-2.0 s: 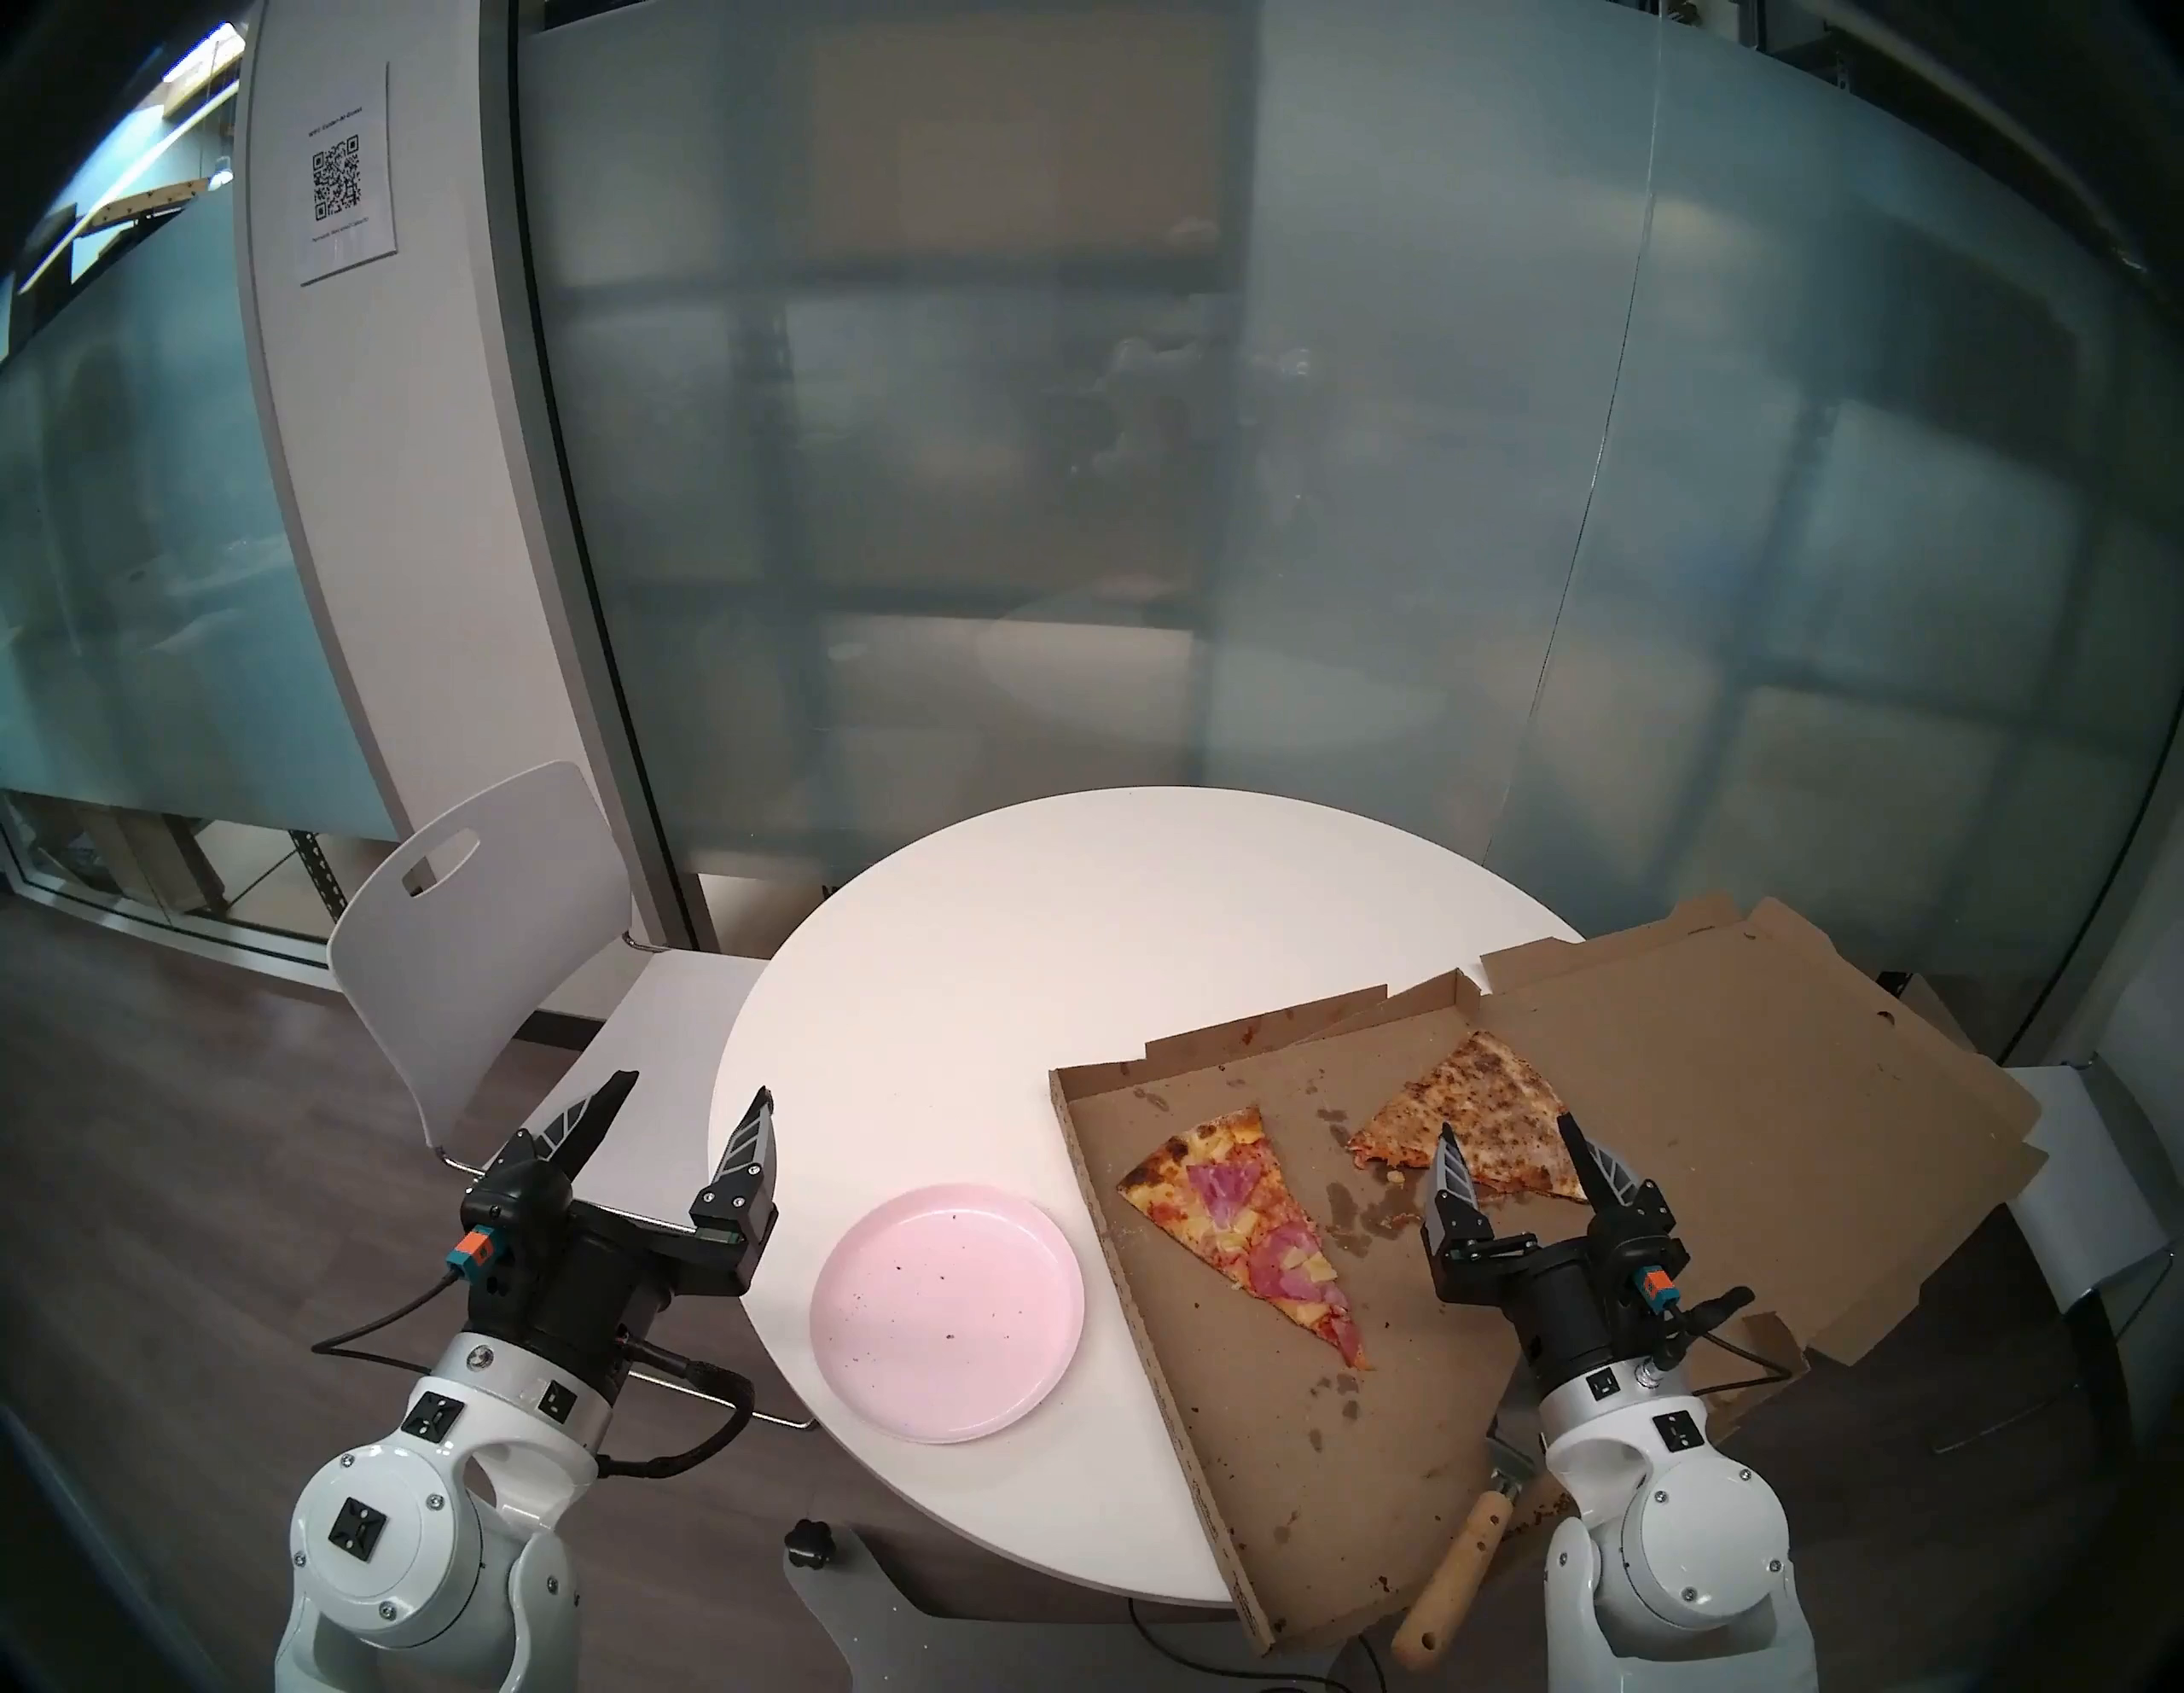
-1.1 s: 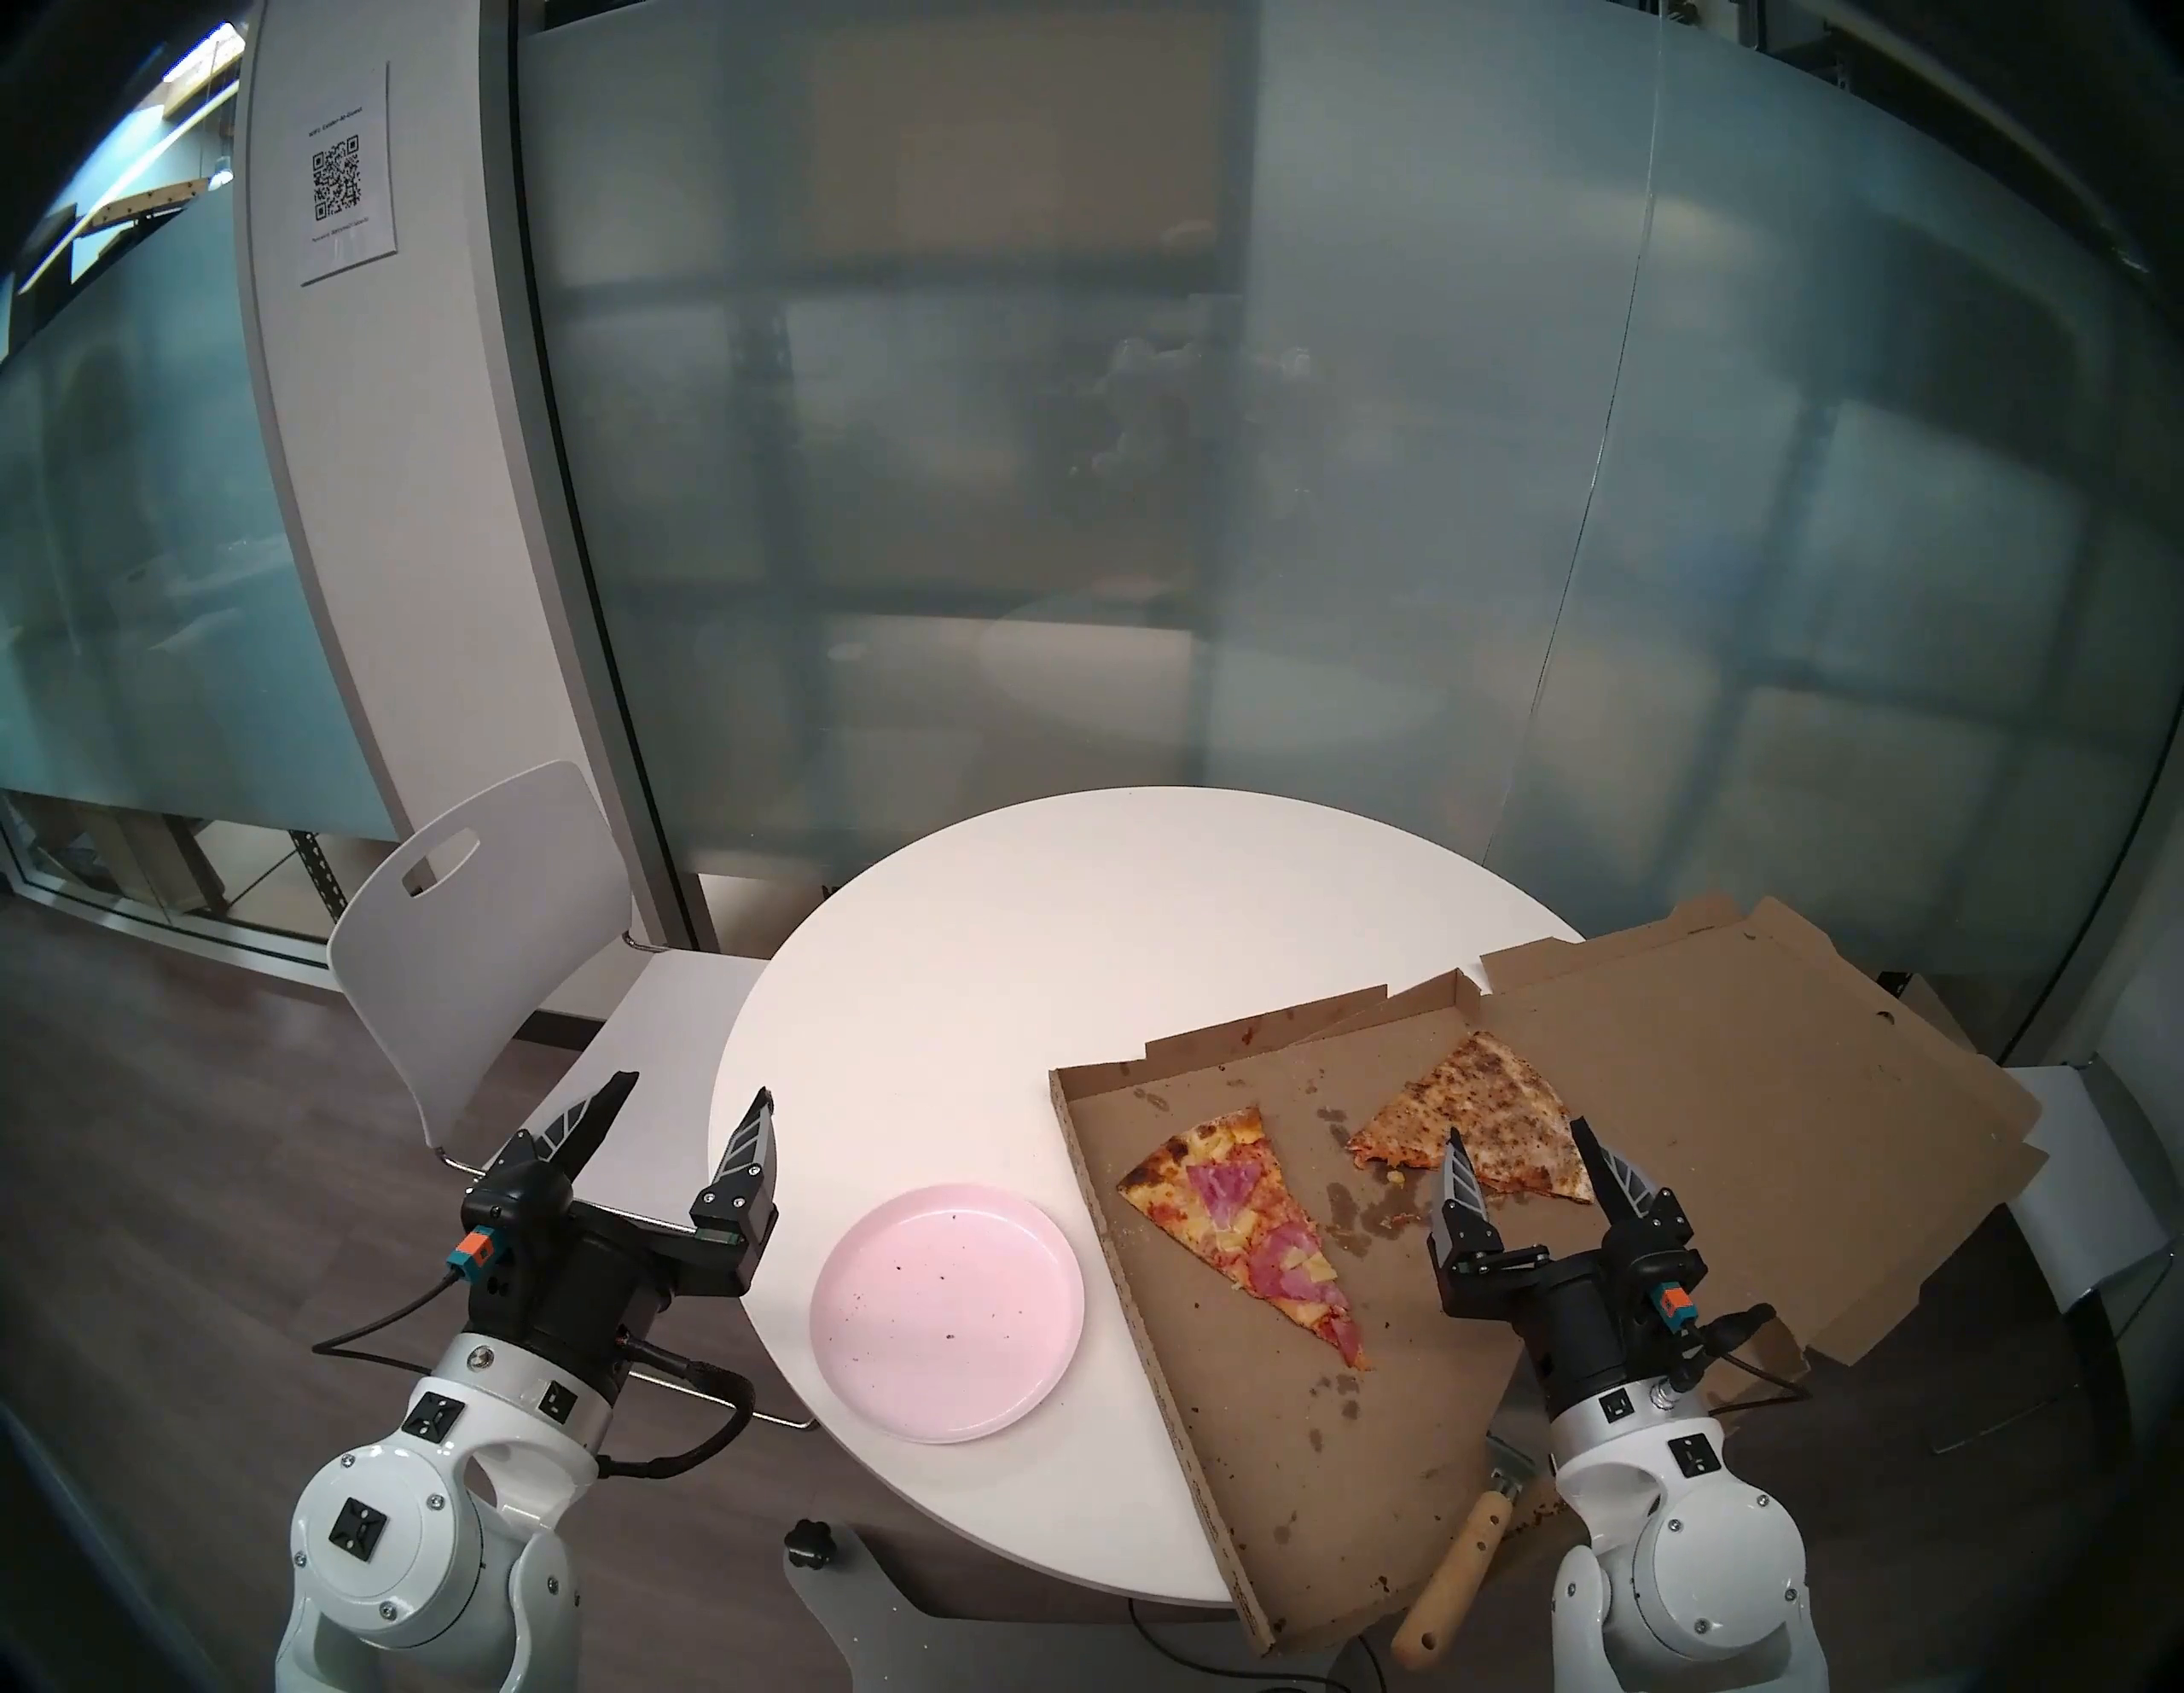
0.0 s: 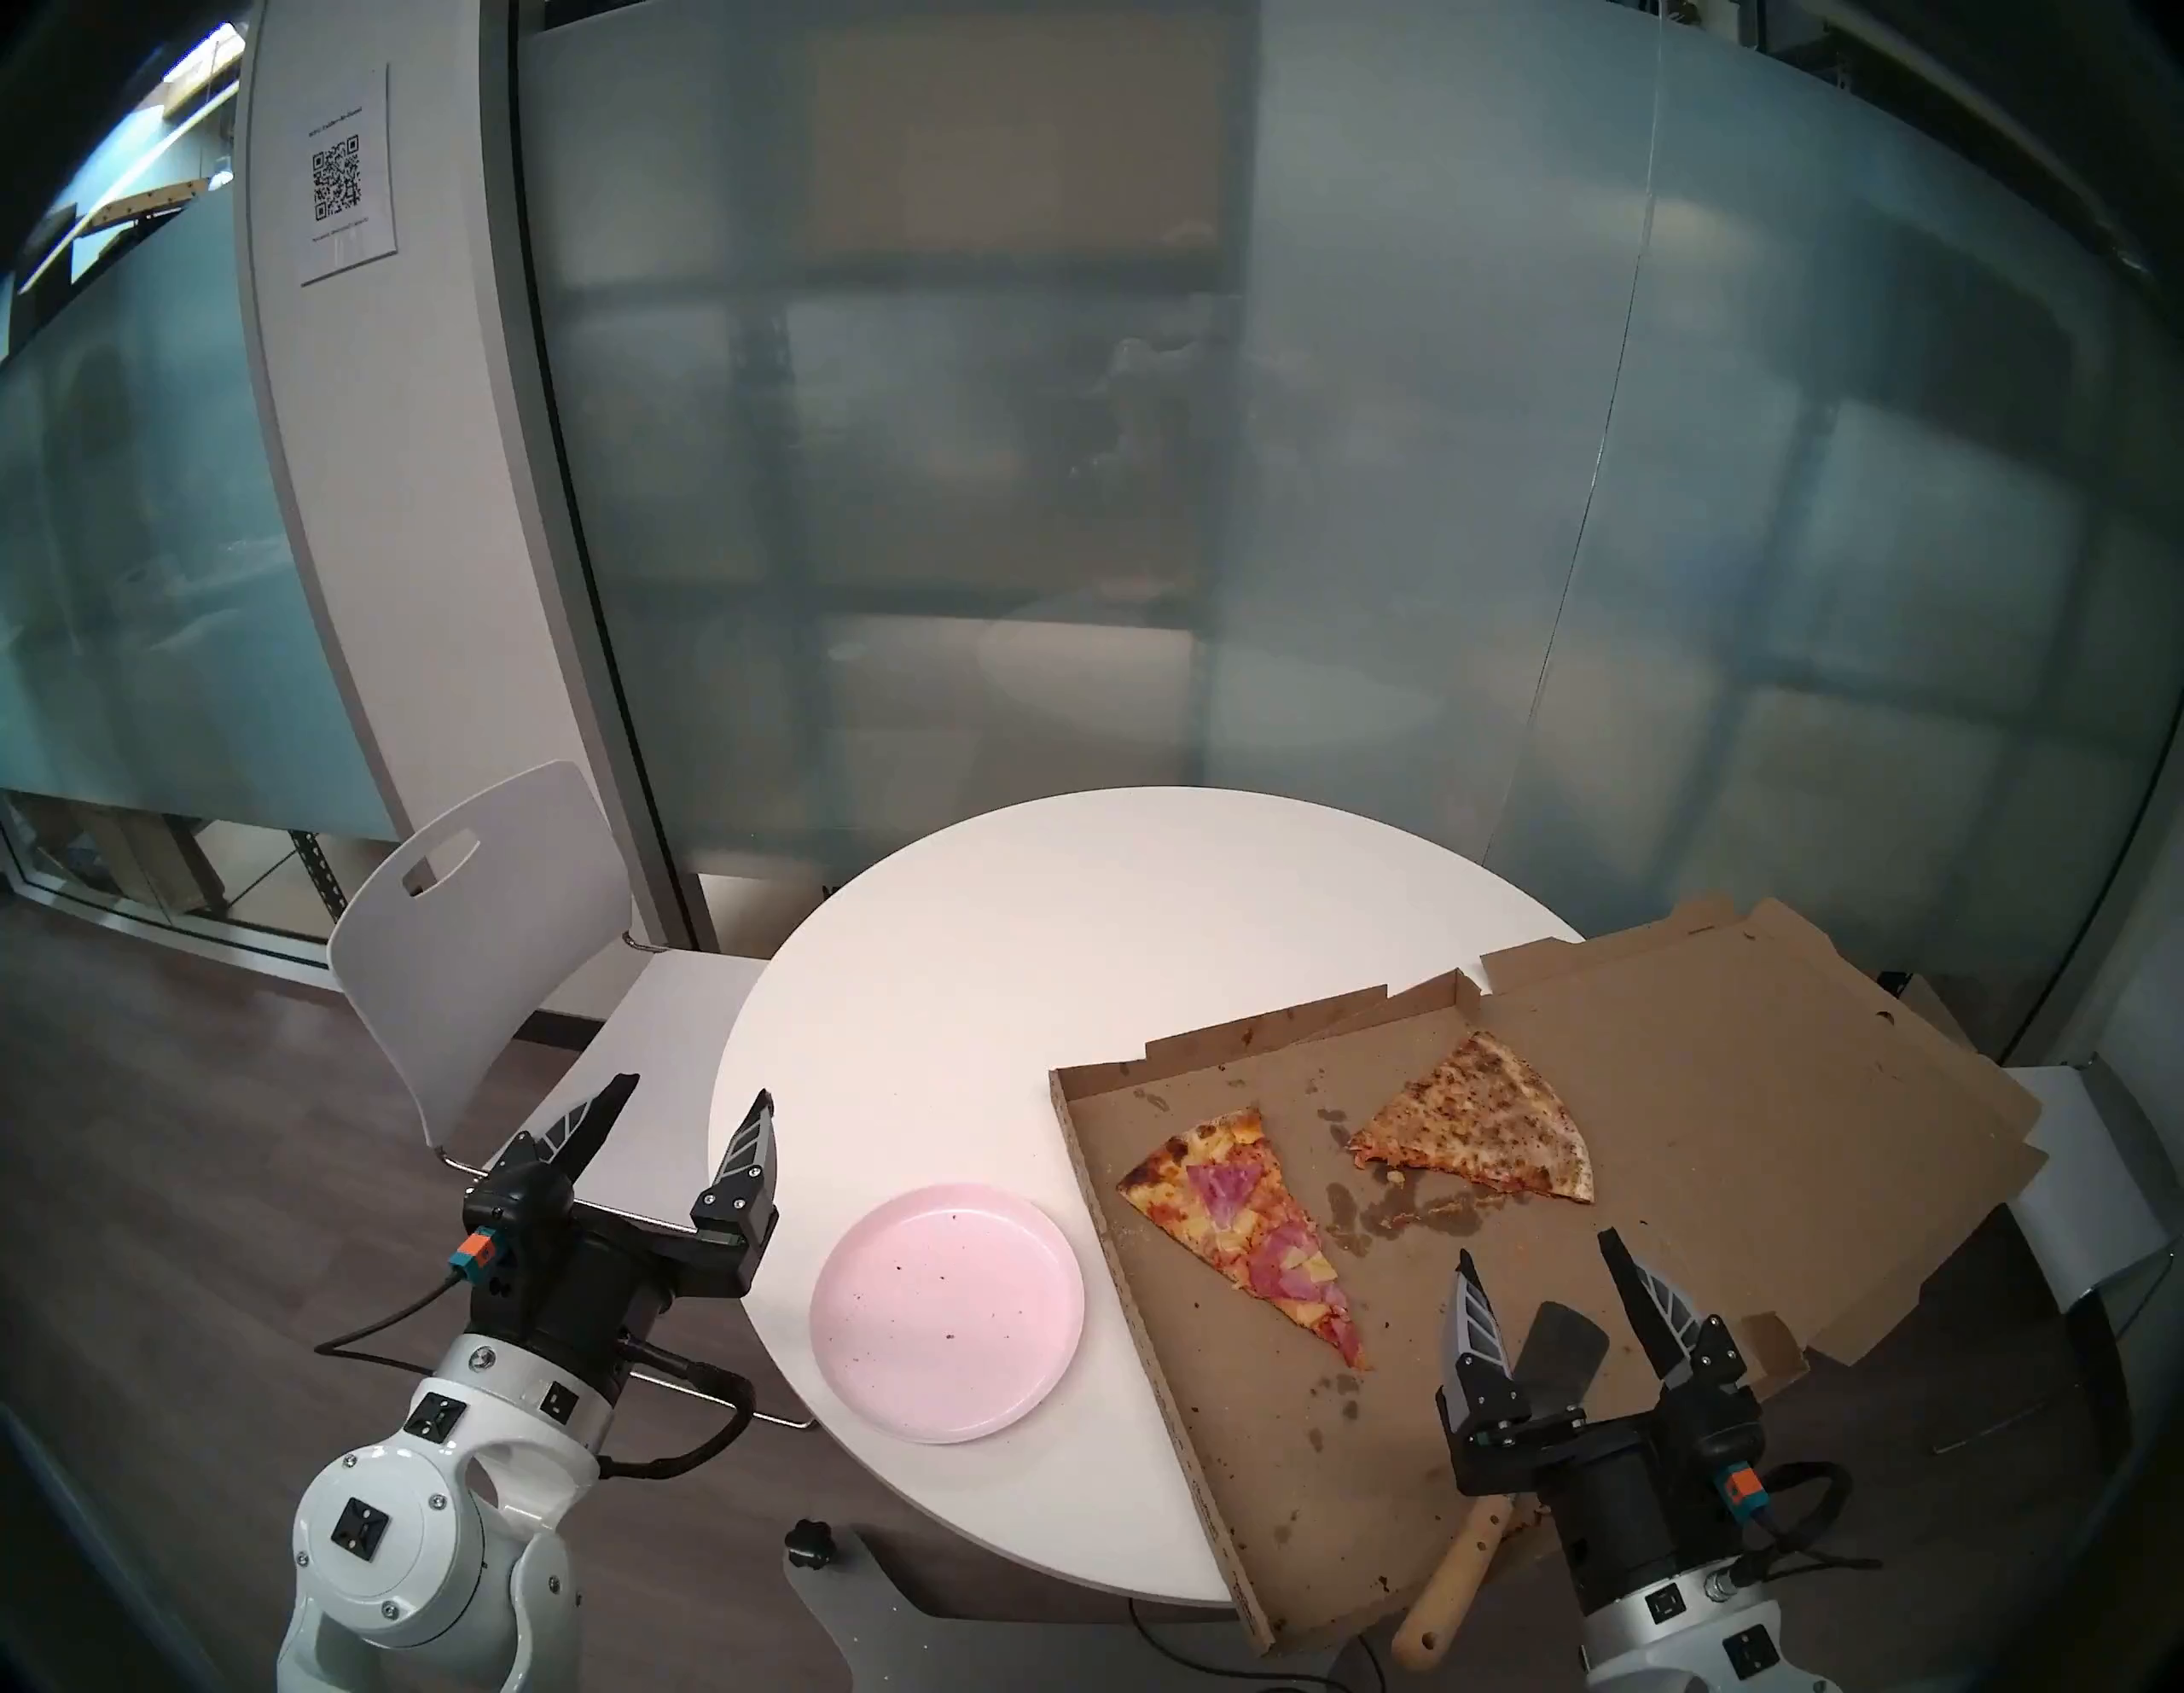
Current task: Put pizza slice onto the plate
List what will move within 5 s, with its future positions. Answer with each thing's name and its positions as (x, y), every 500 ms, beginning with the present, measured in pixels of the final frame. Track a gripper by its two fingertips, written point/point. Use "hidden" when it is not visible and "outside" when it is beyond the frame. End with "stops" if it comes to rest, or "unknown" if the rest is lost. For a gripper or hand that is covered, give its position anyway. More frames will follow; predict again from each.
robot's left gripper: (636, 1079)/(763, 1091) (636, 1078)/(763, 1091) (637, 1079)/(763, 1092) (637, 1079)/(763, 1091) (637, 1078)/(763, 1090) (636, 1080)/(763, 1092) (636, 1080)/(763, 1093) (741, 1084)/(862, 1126) (923, 1138)/(1028, 1239) (1090, 1259)/(1178, 1396) (1221, 1311)/(1307, 1457)
robot's right gripper: (1598, 1246)/(1462, 1258) (1606, 1334)/(1464, 1354) (1602, 1345)/(1456, 1369) (1596, 1385)/(1450, 1413) (1804, 1308)/(1652, 1325) (1898, 1316)/(1787, 1321) (1884, 1215)/(1771, 1218) (1880, 1208)/(1770, 1219) (1897, 1240)/(1791, 1256) (1906, 1248)/(1802, 1268) (1925, 1257)/(1827, 1280)

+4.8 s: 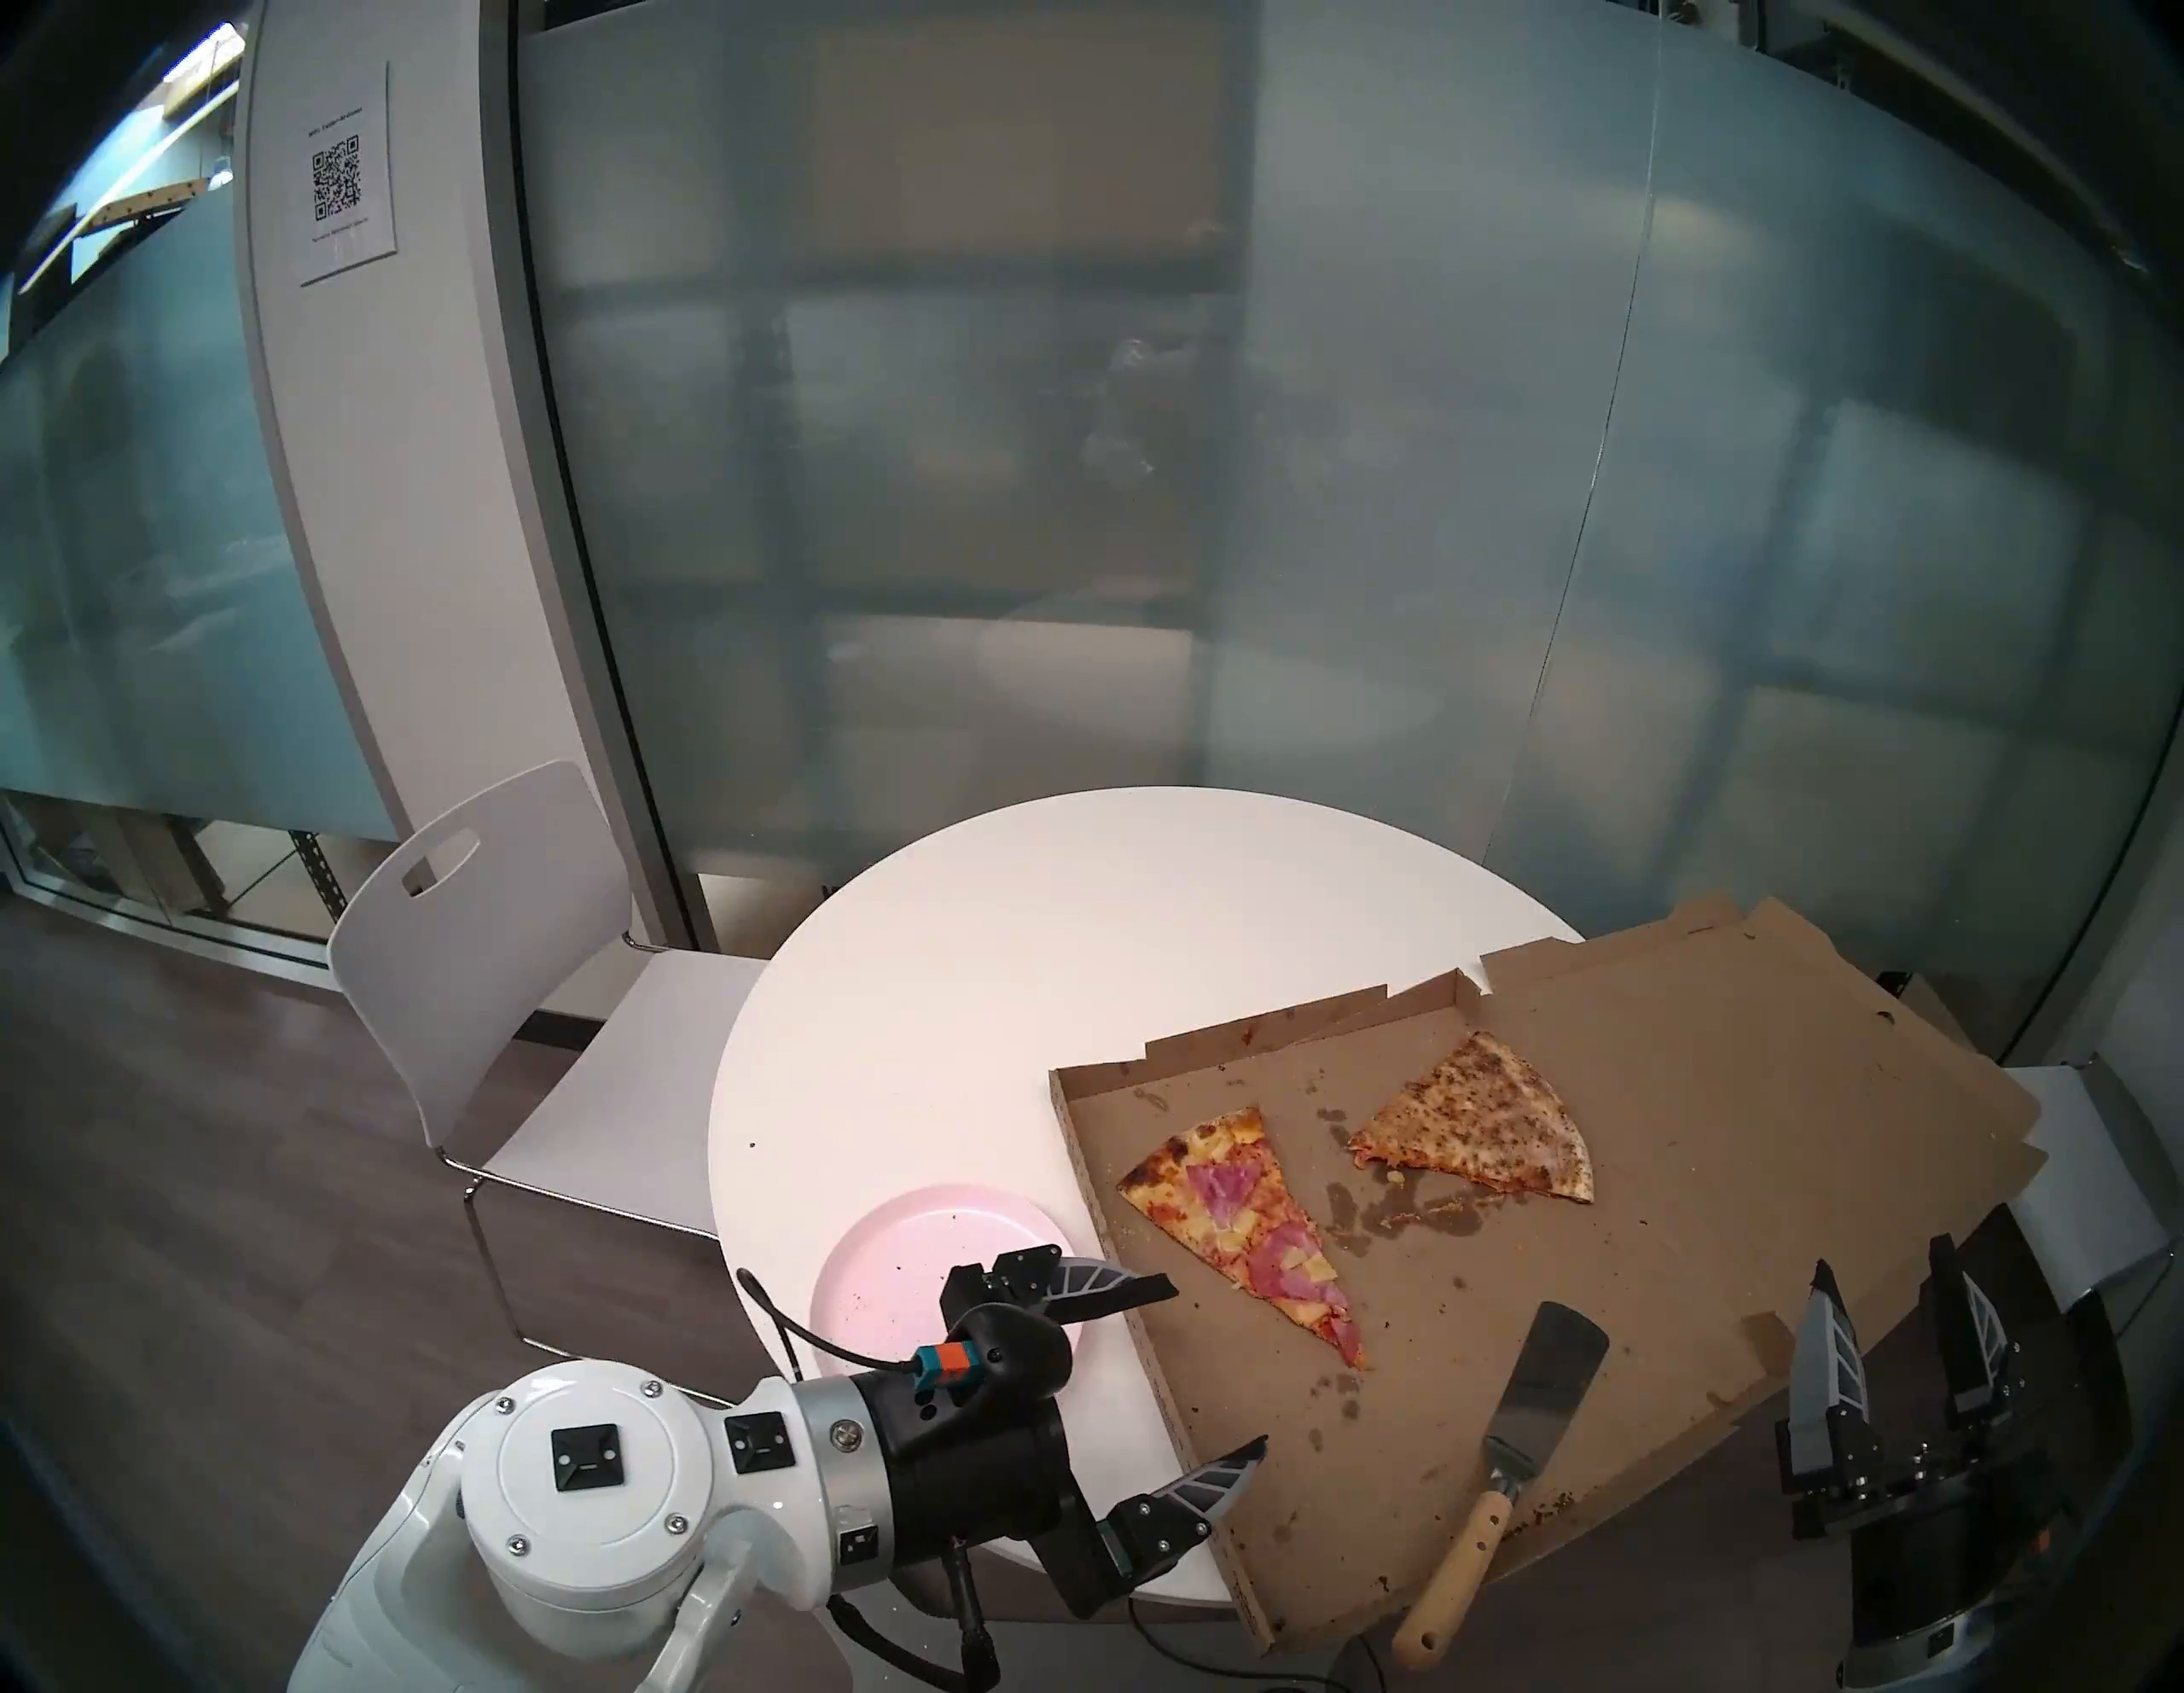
robot's left gripper: (1178, 1292)/(1265, 1434) (1275, 1331)/(1357, 1472) (1332, 1380)/(1404, 1518) (1385, 1411)/(1453, 1547) (1422, 1437)/(1490, 1570) (1407, 1455)/(1473, 1582) (1410, 1488)/(1477, 1610) (1419, 1502)/(1483, 1616) (1428, 1517)/(1482, 1605) (1424, 1516)/(1493, 1626) (1439, 1542)/(1482, 1608)
robot's right gripper: (1921, 1253)/(1820, 1276) (1934, 1263)/(1841, 1288) (1938, 1279)/(1851, 1307) (1937, 1290)/(1853, 1319) (1942, 1290)/(1863, 1321) (1946, 1288)/(1873, 1321) (1945, 1293)/(1873, 1326) (1946, 1295)/(1880, 1330) outside/(1888, 1342) outside/(1895, 1352) outside/(1900, 1359)

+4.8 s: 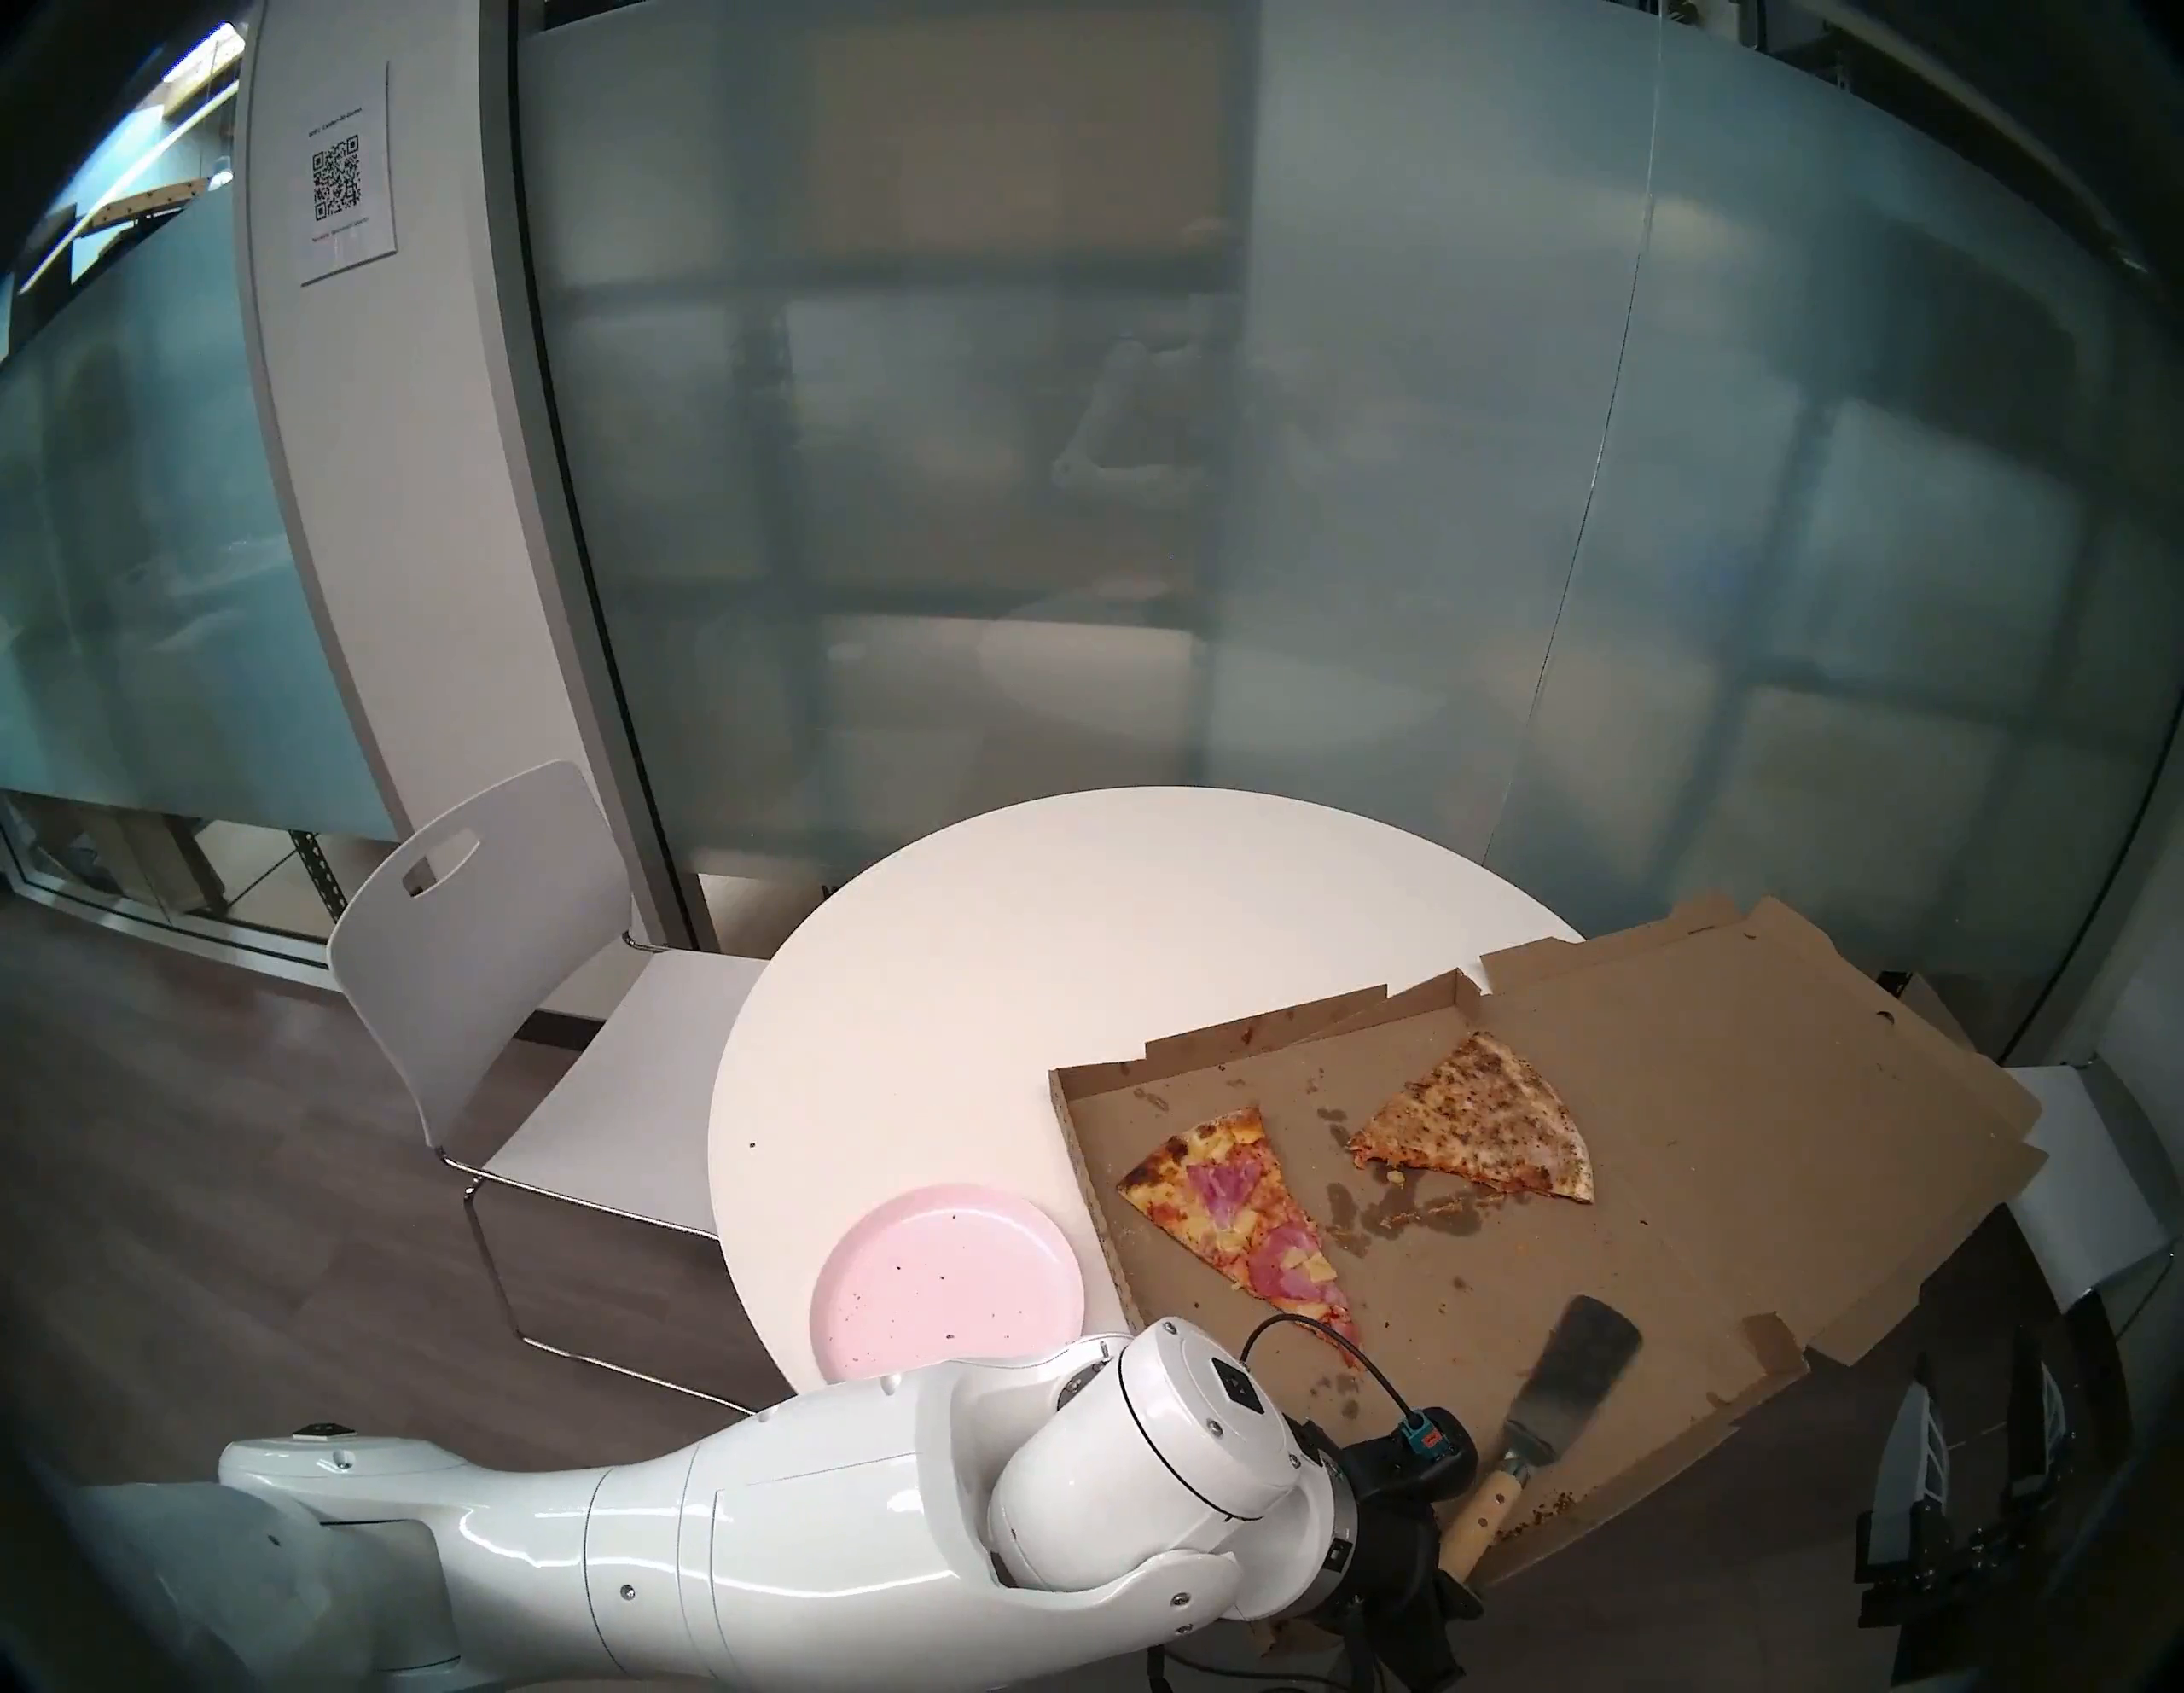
metal spatula with wooden handle: (1515, 1461) (1530, 1448) (1526, 1432) (1446, 1406) (1365, 1379) (1292, 1367) (1277, 1405) (1304, 1429) (1314, 1429) (1297, 1410) (1197, 1313)
robot's left gripper: (1425, 1521)/(1492, 1627) (1446, 1541)/(1473, 1582) (1416, 1503)/(1441, 1535) (1349, 1441)/(1379, 1469) (1273, 1453)/(1305, 1474) (1190, 1457)/(1223, 1476) (1192, 1514)/(1226, 1531) (1225, 1542)/(1259, 1558) (1243, 1541)/(1276, 1557) (1207, 1516)/(1241, 1533) (1123, 1420)/(1155, 1432)
robot's right gripper: outside/(1898, 1357) outside/(1900, 1360) outside/(1897, 1355) outside/(1893, 1342) (1940, 1301)/(1870, 1338) (1932, 1296)/(1852, 1327) (1945, 1287)/(1875, 1319) (1945, 1296)/(1882, 1333) (1908, 1319)/(1826, 1347) (1888, 1316)/(1798, 1340) (1800, 1316)/(1696, 1346)

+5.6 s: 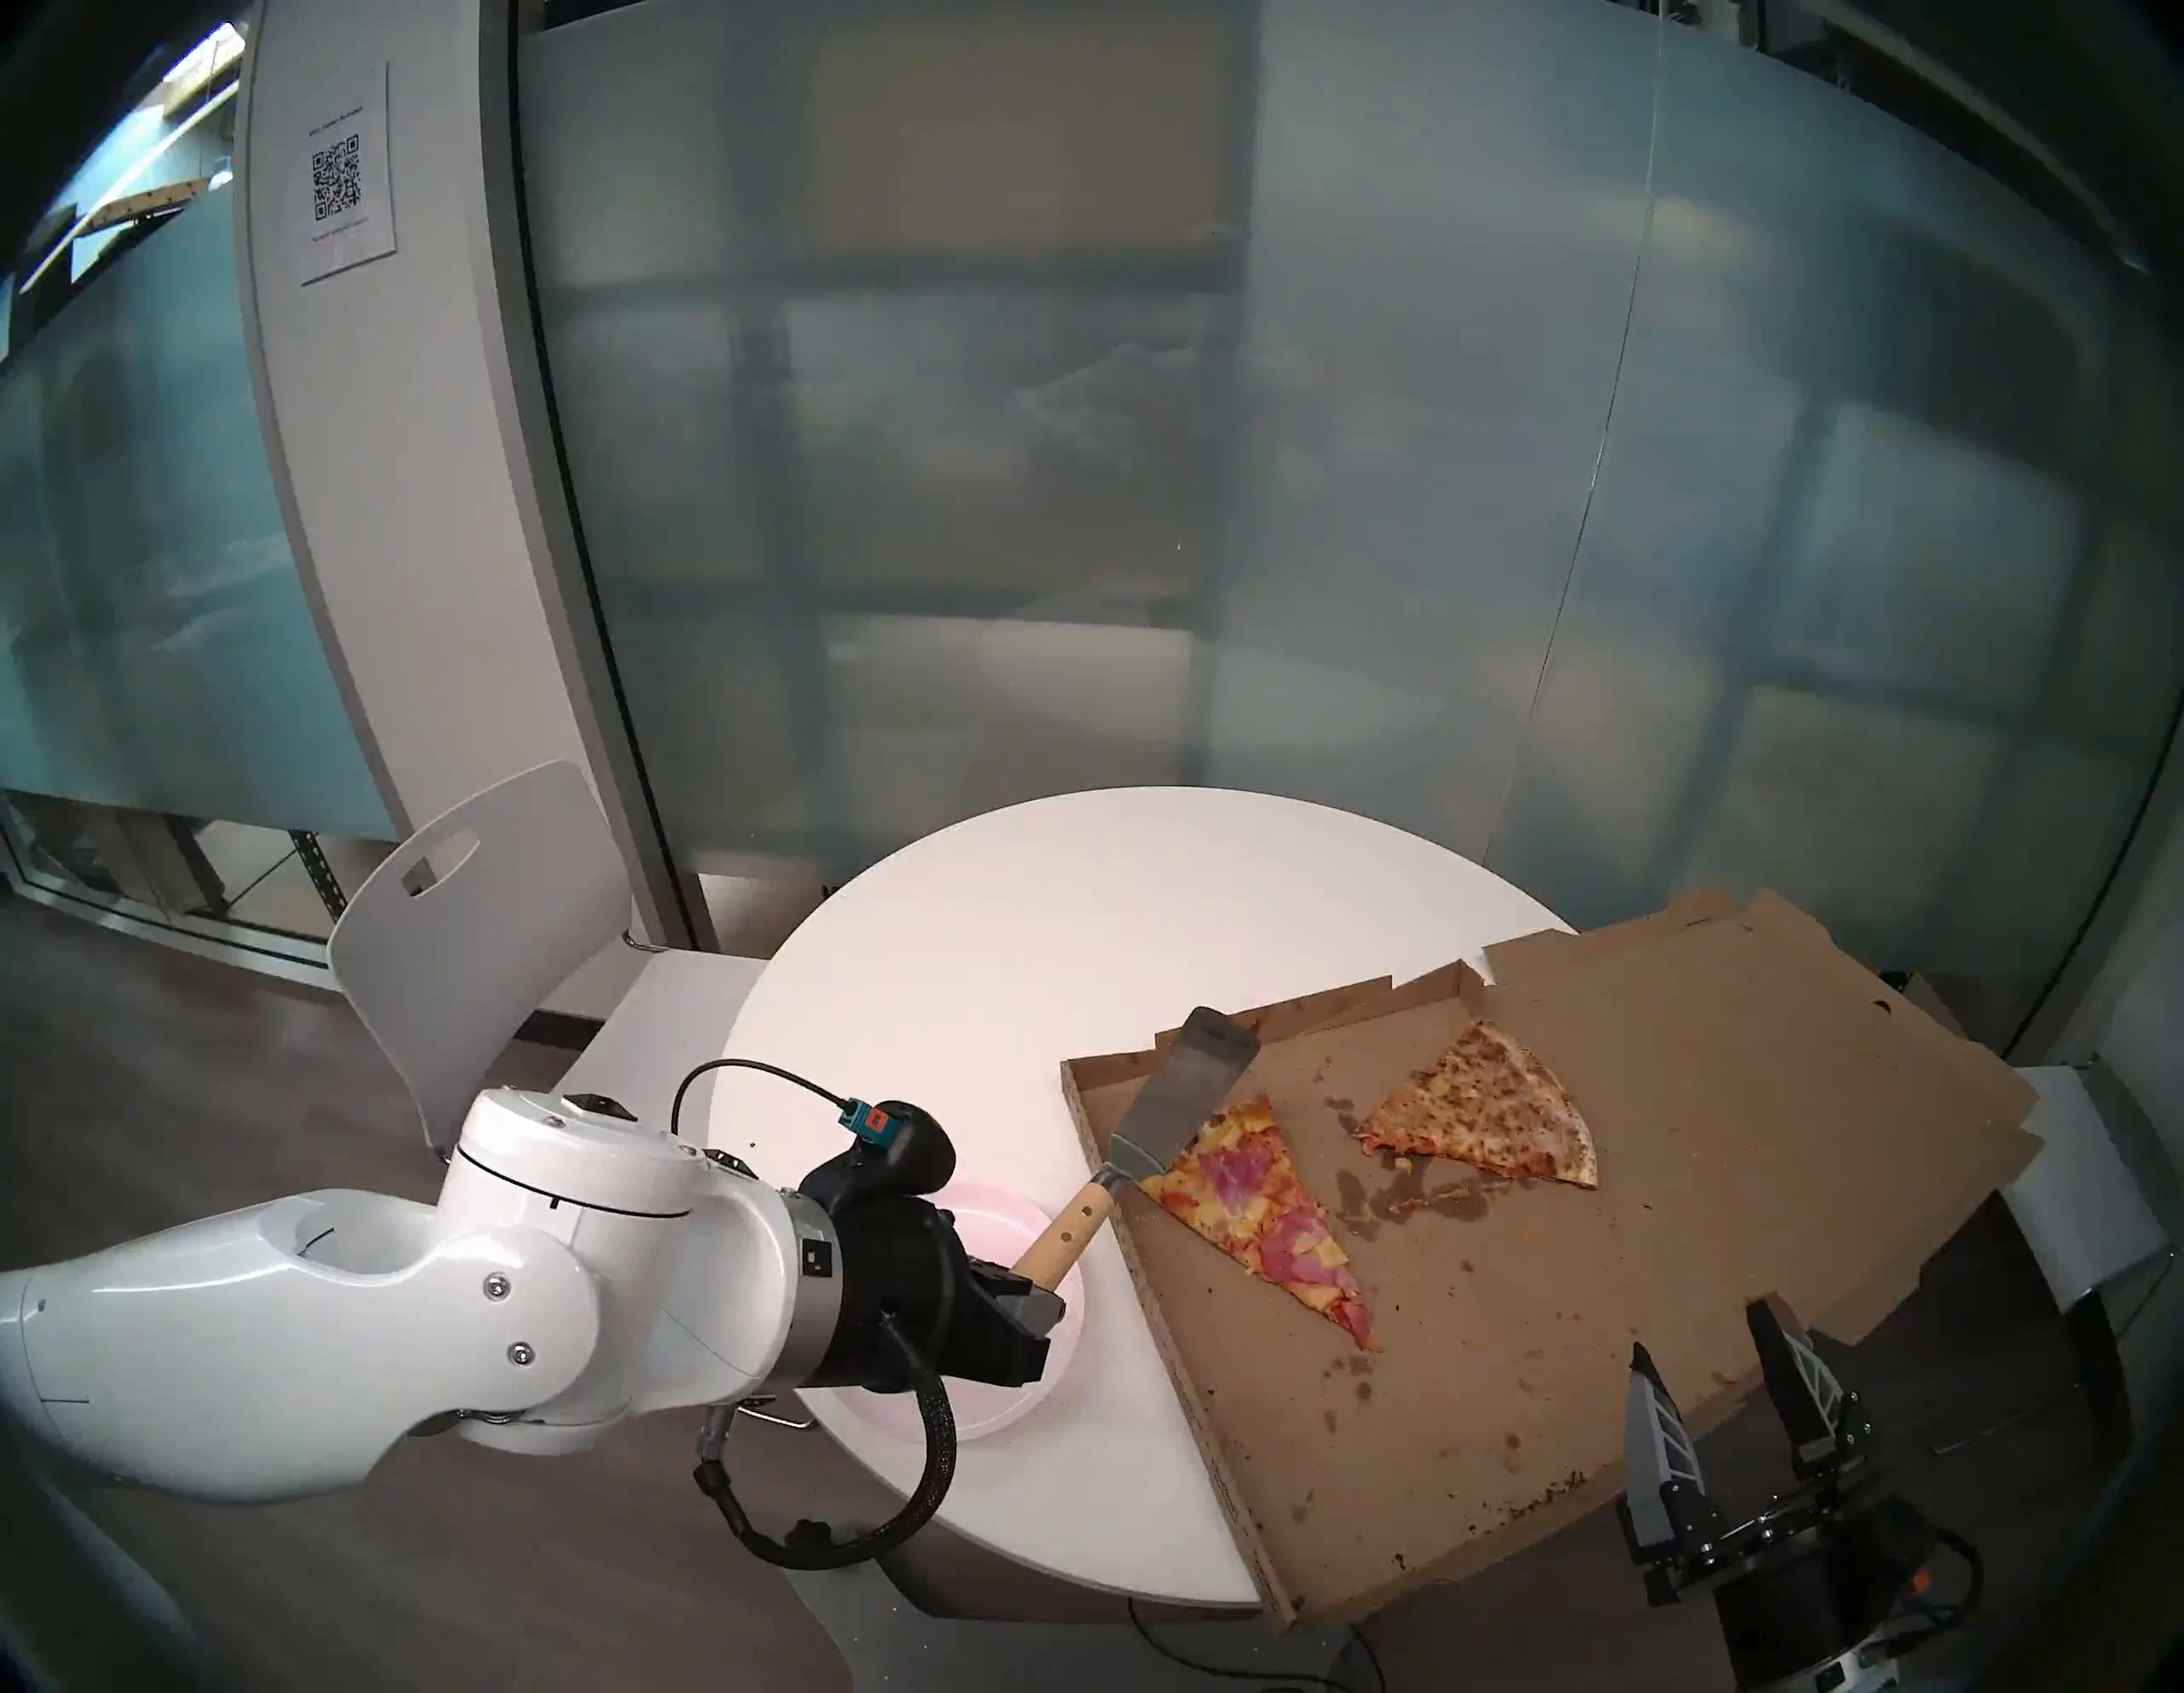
metal spatula with wooden handle: (1109, 1181) (1114, 1184) (1119, 1188) (1254, 1227) (1397, 1244) (1504, 1233) (1478, 1231) (1462, 1246) stops
robot's left gripper: (1031, 1285)/(1060, 1297) (991, 1286)/(1018, 1300) (1035, 1302)/(1063, 1315) (1168, 1354)/(1198, 1370) (1302, 1362)/(1333, 1384) (1402, 1360)/(1435, 1387) (1359, 1335)/(1393, 1357) (1371, 1378)/(1406, 1399) (1376, 1386)/(1412, 1403) (1374, 1386)/(1410, 1403) (1360, 1365)/(1396, 1381)
robot's right gripper: (1746, 1318)/(1636, 1353) (1656, 1318)/(1546, 1359) (1542, 1292)/(1444, 1333) (1517, 1298)/(1424, 1333) (1520, 1317)/(1434, 1338) (1531, 1323)/(1462, 1333) (1633, 1366)/(1590, 1370) (1637, 1363)/(1665, 1361) (1572, 1360)/(1603, 1360) (1552, 1358)/(1577, 1363) (1569, 1378)/(1607, 1386)

